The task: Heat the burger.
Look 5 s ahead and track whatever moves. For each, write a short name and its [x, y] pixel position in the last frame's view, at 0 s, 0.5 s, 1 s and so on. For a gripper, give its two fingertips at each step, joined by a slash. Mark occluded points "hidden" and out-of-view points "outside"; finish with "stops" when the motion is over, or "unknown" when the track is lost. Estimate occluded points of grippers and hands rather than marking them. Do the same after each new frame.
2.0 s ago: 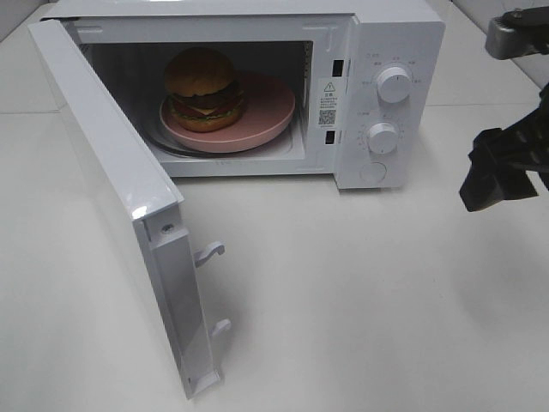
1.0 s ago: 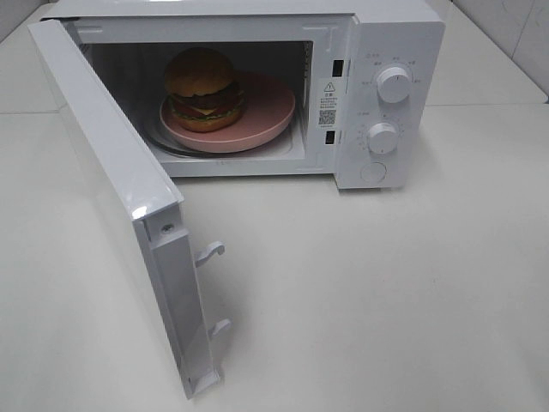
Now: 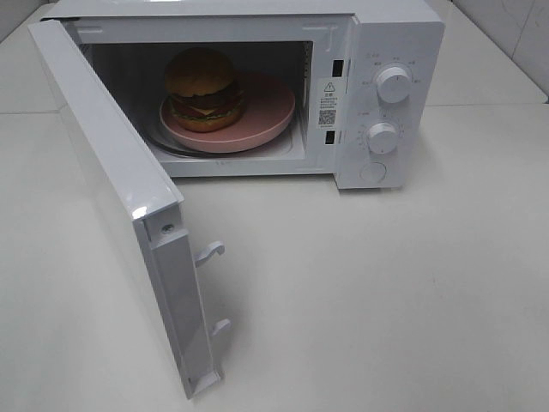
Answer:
white microwave door: [123, 194] [123, 194] [123, 194] [123, 194] [123, 194] [123, 194] [123, 194] [123, 194] [123, 194] [145, 180] [192, 151]
left gripper: outside outside outside outside outside outside outside outside outside [39, 106]/[42, 114] [100, 96]/[104, 105]

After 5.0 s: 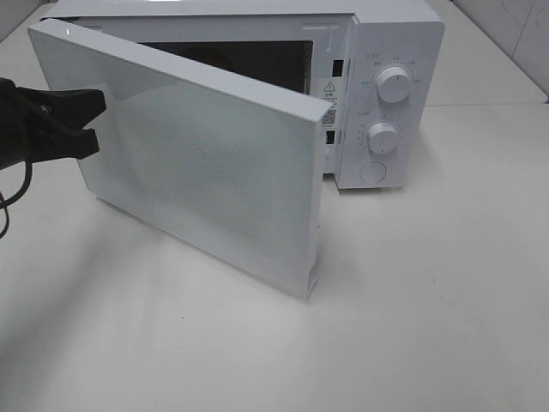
white microwave door: [192, 151] [198, 134] [205, 118] [206, 111] stops
left gripper: [100, 96]/[104, 105] [148, 90]/[152, 98] [196, 84]/[200, 91] [243, 78]/[246, 86] [280, 72]/[283, 80] [302, 73]/[309, 81] [323, 82]/[339, 96] [296, 163]/[338, 196] [156, 211]/[236, 258] [38, 228]/[134, 260] outside

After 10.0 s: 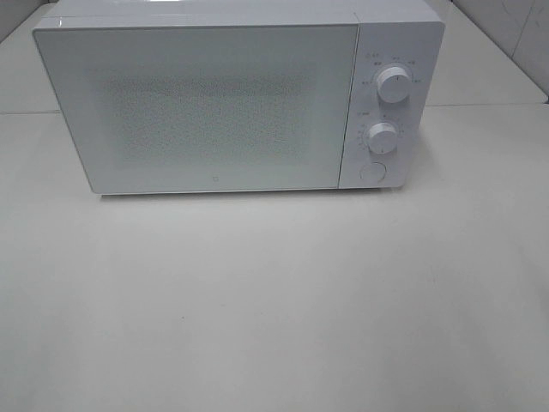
right gripper: outside outside [521, 113]/[547, 108] [474, 107]/[532, 105] [423, 114]/[489, 114] [390, 129]/[454, 130] [384, 137]/[449, 140] [355, 136]/[424, 137] [340, 134]/[409, 135] [348, 132]/[416, 133] [351, 136]/[415, 136]

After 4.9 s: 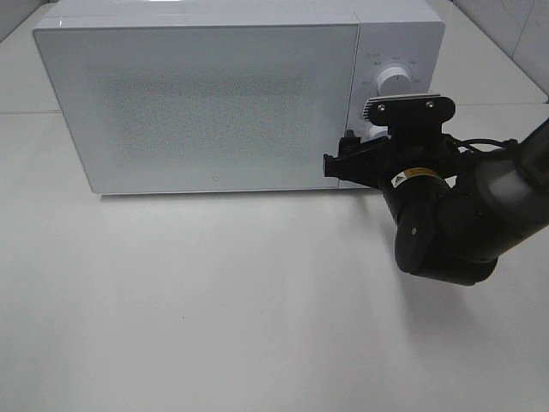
right gripper: [349, 136]/[417, 136] [359, 136]/[407, 136] [370, 133]/[394, 141] [376, 128]/[386, 148] [382, 124]/[379, 154] [383, 124]/[377, 154] [377, 123]/[371, 159] [356, 119]/[349, 176] [368, 123]/[365, 179] [379, 126]/[382, 183] [378, 109]/[401, 150]

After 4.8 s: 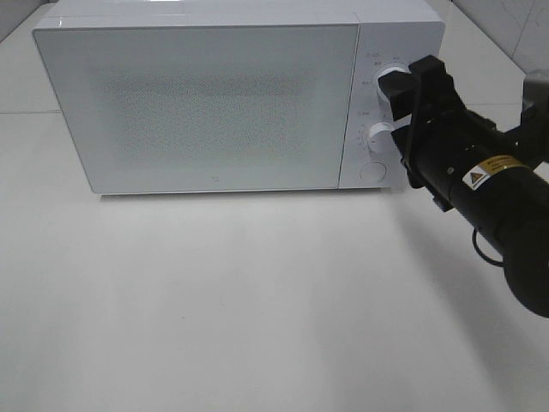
right gripper: [383, 83]/[397, 140] [371, 147]/[407, 165] [378, 201]/[434, 191] [465, 229]/[524, 213] outside outside outside outside outside outside outside

